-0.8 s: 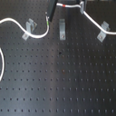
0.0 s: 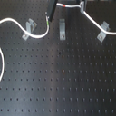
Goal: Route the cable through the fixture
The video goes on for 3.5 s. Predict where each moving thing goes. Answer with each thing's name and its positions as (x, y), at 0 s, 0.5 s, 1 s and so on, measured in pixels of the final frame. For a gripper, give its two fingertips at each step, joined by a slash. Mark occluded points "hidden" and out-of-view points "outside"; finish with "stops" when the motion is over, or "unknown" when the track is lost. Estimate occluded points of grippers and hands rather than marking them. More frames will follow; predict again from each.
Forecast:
white cable: (48, 23) (48, 23) (49, 23) (51, 23) (52, 23) (51, 23) (51, 23) (50, 24)
robot gripper: (82, 13)/(84, 12) (83, 14)/(85, 12) (89, 13)/(91, 12) (97, 13)/(99, 11) (103, 13)/(104, 11) (99, 16)/(101, 14) (95, 19)/(97, 17) (92, 22)/(93, 20)

